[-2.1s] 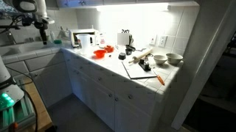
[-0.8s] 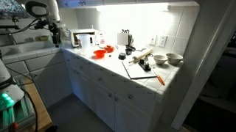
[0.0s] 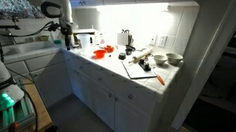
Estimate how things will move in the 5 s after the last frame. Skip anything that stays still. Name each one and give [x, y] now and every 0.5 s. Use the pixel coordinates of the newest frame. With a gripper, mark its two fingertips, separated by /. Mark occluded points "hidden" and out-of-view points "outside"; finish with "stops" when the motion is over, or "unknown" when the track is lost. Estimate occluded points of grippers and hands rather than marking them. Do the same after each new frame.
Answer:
gripper: [67, 52]/[68, 48] [73, 54]/[73, 51] [85, 57]/[82, 53] [88, 56]/[84, 54] [89, 58]/[84, 55] [98, 59]/[92, 57] [106, 61]/[100, 59] [108, 60]/[101, 59] [108, 61]/[102, 59] [109, 59]/[102, 58] [111, 59]/[104, 59]

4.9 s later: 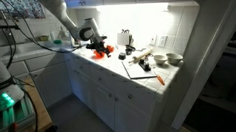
gripper: [110, 59]/[103, 58] [112, 60]/[105, 59] [112, 60]/[105, 59] [112, 61]/[107, 60] [112, 61]/[108, 60] [112, 61]/[109, 60] [113, 60]/[108, 60] [115, 59]/[107, 59] [114, 60]/[108, 60] [111, 60]/[110, 60] [112, 60]/[111, 60]

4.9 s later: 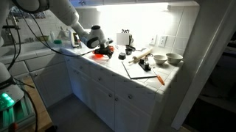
small dark object: [110, 56] [108, 55] [107, 53] [106, 51] [104, 50] [103, 50] [103, 50] [101, 51] stops
gripper: [111, 60]/[111, 60] [112, 60]/[111, 60] [112, 56]/[111, 56] [107, 54]/[106, 54] [105, 54]/[104, 54] [105, 54]/[104, 54] [104, 54]/[104, 54] [103, 54]/[102, 54] stops

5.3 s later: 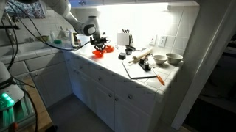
small dark object: [101, 52] [102, 52] [102, 51] [104, 52] [105, 52] stops
red plastic bowl: [98, 54] [99, 54] [99, 54] [100, 54] [102, 55] stops
gripper: [103, 55]/[102, 55] [103, 55]/[103, 55] [104, 55]/[104, 55] [106, 55]/[105, 56] [108, 56]/[107, 56] stops

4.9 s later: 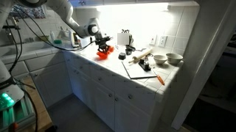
small dark object: [105, 54] [105, 53] [104, 53] [104, 52] [103, 52] [103, 52] [103, 52] [103, 51] [104, 50] [103, 48] [102, 46]
gripper: [107, 57]/[107, 58] [107, 57]/[106, 57] [106, 57]/[106, 57] [106, 57]/[105, 57] [105, 57]/[105, 57] [105, 56]/[105, 57] [105, 56]/[104, 56] [105, 55]/[104, 55] [105, 54]/[105, 54] [105, 51]/[105, 52] [104, 49]/[103, 49]

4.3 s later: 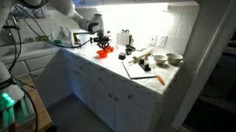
small dark object: [104, 49] [103, 47] [101, 45] [100, 43] [98, 41] [97, 40] [96, 38] [94, 37] [92, 35] [90, 34] [88, 32]
gripper: [106, 53]/[105, 53] [104, 50]/[104, 50] [103, 48]/[102, 48] [101, 45]/[100, 45] [99, 43]/[99, 44] [98, 42]/[98, 42] [96, 41]/[96, 41] [94, 40]/[94, 40] [92, 38]/[92, 38] [91, 36]/[90, 36] [88, 34]/[88, 34]

